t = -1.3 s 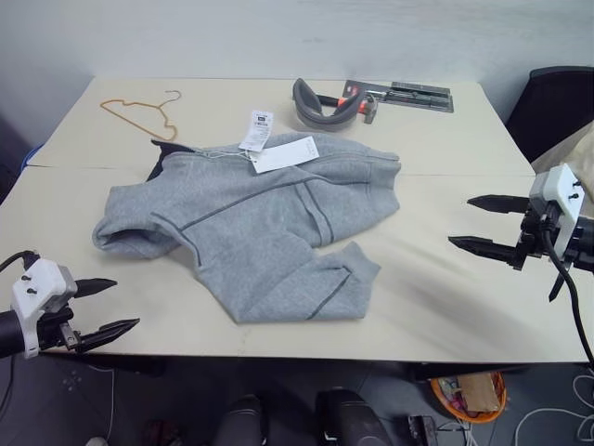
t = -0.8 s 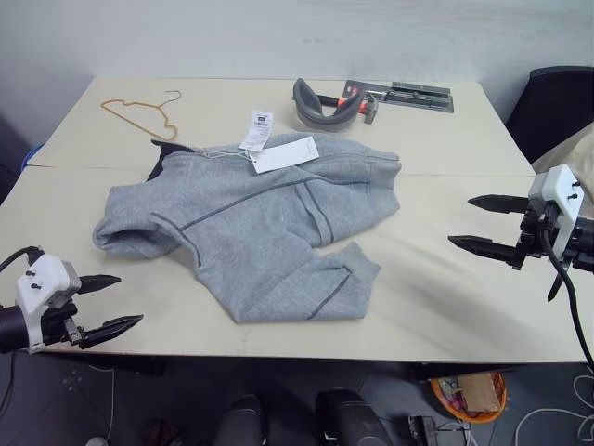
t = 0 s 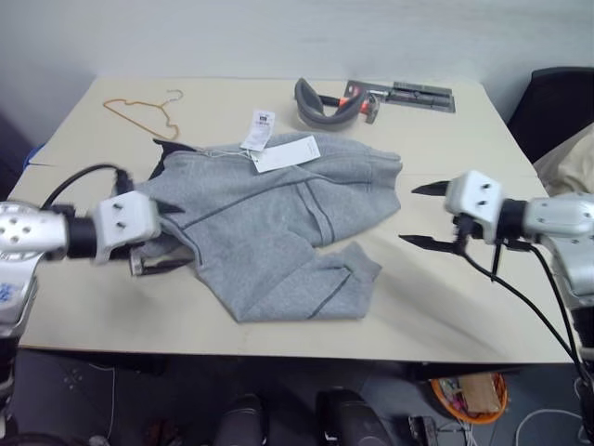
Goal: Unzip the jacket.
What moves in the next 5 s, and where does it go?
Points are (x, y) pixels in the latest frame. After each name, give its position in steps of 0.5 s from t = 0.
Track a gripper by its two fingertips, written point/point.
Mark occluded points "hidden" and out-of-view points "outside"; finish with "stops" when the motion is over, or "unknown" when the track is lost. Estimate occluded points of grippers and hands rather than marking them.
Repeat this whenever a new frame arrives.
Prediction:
gray zip-up hooded jacket: (256, 219) (251, 219) (245, 218) (255, 232) (273, 269) (271, 276) (271, 280) stops
white paper tags: (276, 148) (270, 146) (264, 144) (275, 170) (300, 241) (301, 254) (301, 254) (301, 254) (289, 244) (280, 239) (280, 233)
left gripper: (186, 211)/(194, 260) (193, 212)/(194, 247) (191, 223)/(190, 239) (193, 251)/(190, 255) (193, 315)/(190, 319) (199, 327)/(180, 347) (210, 252)/(197, 300) (231, 230)/(222, 275) (233, 230)/(226, 272) (227, 231)/(224, 272) (227, 228)/(225, 269)
right gripper: (410, 191)/(398, 236) (385, 199)/(381, 233) (371, 205)/(369, 224) (390, 242)/(389, 253) (437, 314)/(437, 325) (432, 315)/(438, 339) (384, 238)/(379, 290) (323, 241)/(321, 290) (299, 222)/(298, 267) (278, 229)/(283, 269) (274, 221)/(277, 257)

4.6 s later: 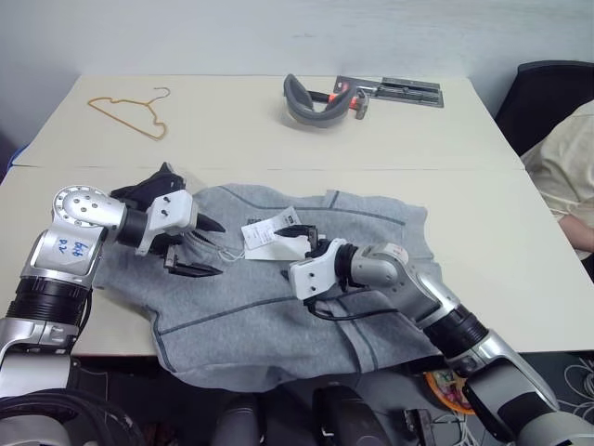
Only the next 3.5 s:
white paper tags: (278, 239) (280, 232) (281, 222) (286, 215) (329, 196) (501, 180) (541, 187) (497, 236)
left gripper: (226, 231)/(224, 272) (227, 227)/(225, 268) (228, 224)/(226, 264) (225, 222)/(226, 259) (228, 223)/(232, 258) (229, 224)/(232, 259) (229, 224)/(233, 259) (191, 217)/(197, 253)
right gripper: (273, 232)/(280, 271) (274, 218)/(277, 253) (275, 211)/(274, 234) (277, 221)/(276, 226) (335, 196)/(333, 200) (507, 190)/(505, 196) (541, 199)/(539, 205) (531, 222)/(514, 244)

